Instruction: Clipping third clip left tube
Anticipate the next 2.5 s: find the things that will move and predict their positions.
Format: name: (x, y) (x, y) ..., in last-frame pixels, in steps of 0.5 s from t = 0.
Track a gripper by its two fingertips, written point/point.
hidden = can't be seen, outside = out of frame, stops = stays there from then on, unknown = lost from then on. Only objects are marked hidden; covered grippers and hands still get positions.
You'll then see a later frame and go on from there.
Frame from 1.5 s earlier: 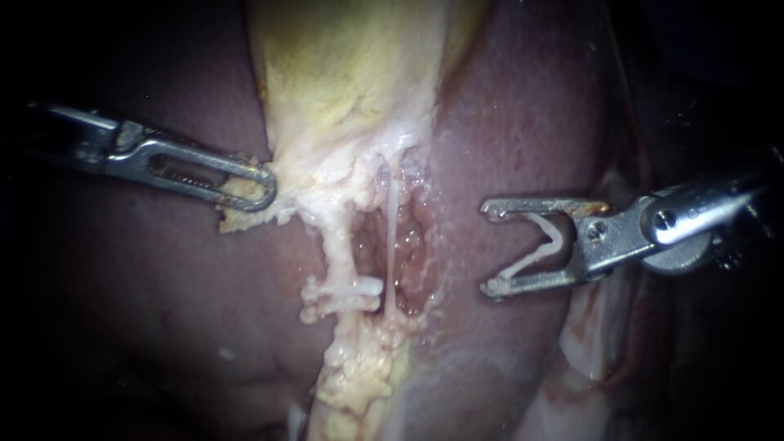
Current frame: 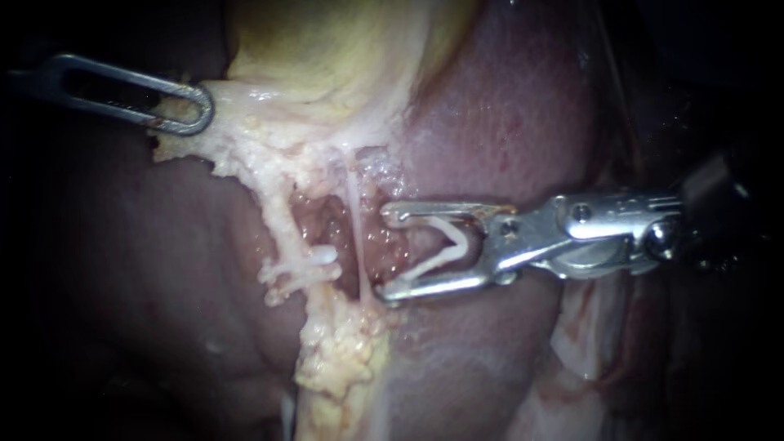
white V-shaped surgical clip: (430, 249) (390, 251) (349, 253) (315, 252) (305, 236) (296, 220)
pale duct with two clips: (292, 245) (291, 245) (290, 245) (291, 245) (301, 243) (311, 241)
right gripper: (383, 212)/(376, 293) (345, 216)/(338, 294) (307, 220)/(299, 295) (274, 220)/(266, 292) (261, 207)/(253, 272) (248, 193)/(240, 251)

